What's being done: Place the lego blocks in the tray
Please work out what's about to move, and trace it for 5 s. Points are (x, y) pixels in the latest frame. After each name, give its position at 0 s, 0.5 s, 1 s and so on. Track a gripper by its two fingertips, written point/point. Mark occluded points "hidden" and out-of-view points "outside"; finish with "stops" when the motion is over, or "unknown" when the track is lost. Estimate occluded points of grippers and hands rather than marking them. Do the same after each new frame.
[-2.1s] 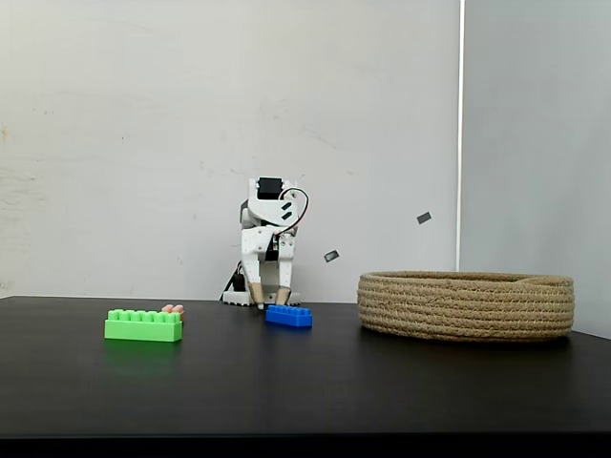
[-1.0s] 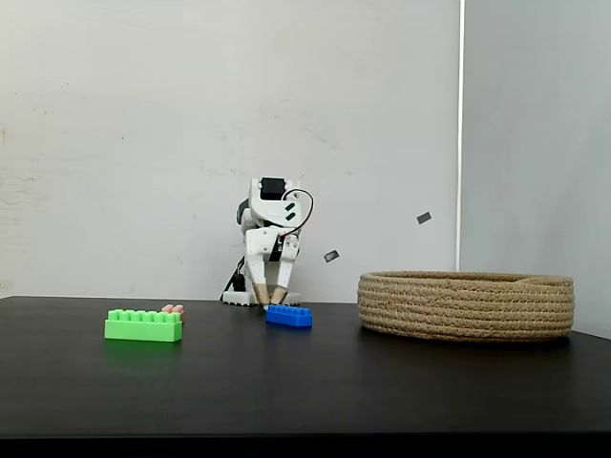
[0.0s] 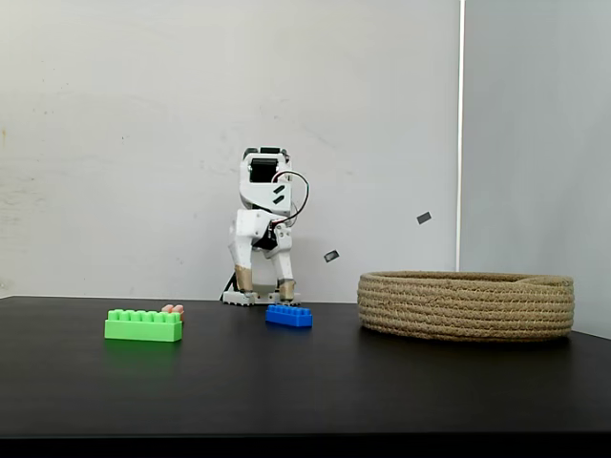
blue lego block: (289, 316) (289, 316) (289, 316) (301, 284) (315, 245) (327, 214) hidden hidden hidden hidden hidden
gripper: (250, 290)/(290, 298) (253, 290)/(296, 299) (243, 312)/(289, 318) (260, 327)/(301, 331) (269, 322)/(284, 324) (363, 177)/(378, 177) (387, 218)/(448, 216) (186, 225)/(253, 233) (135, 282)/(195, 293) (136, 315)/(193, 323) (147, 328)/(198, 335)

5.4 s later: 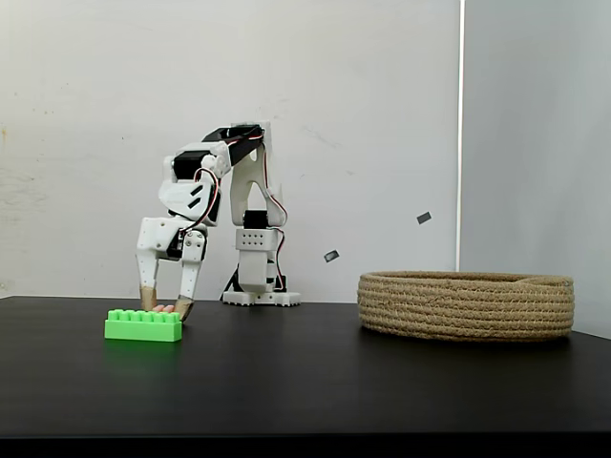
pink lego block: (163, 314) (285, 294) (407, 275) hidden hidden hidden hidden hidden hidden hidden hidden
gripper: (150, 332)/(165, 334) (240, 222)/(257, 222) (411, 221)/(438, 218) (326, 197)/(393, 173) (166, 239)/(191, 186) (156, 283)/(164, 247) (142, 299)/(164, 266) (128, 303)/(149, 270) (103, 266)/(148, 238) (99, 269)/(164, 246) (96, 297)/(185, 287)

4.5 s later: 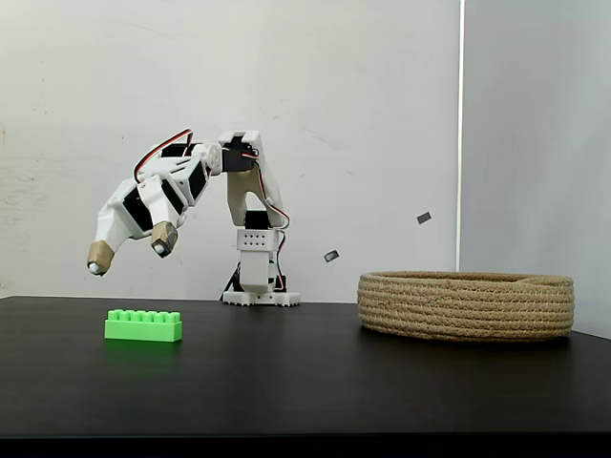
green lego block: (143, 325) (143, 325) (143, 325) (143, 325) (143, 325) (139, 325) (137, 325) (247, 242) (454, 228) hidden hidden
gripper: (99, 269)/(164, 246) (96, 297)/(185, 287) (82, 310)/(176, 302) (100, 326)/(197, 321) (99, 335)/(188, 331) (98, 339)/(180, 338) (98, 337)/(172, 336) (227, 237)/(304, 227) (434, 228)/(483, 225) (413, 225)/(480, 223) (281, 240)/(297, 238)

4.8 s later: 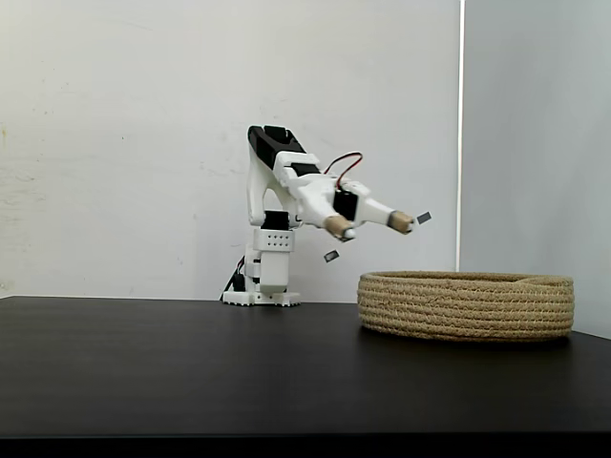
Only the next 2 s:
gripper: (335, 220)/(398, 212) (267, 293)/(267, 293) (266, 310)/(266, 310) (265, 313)/(270, 313) (265, 313)/(270, 313)

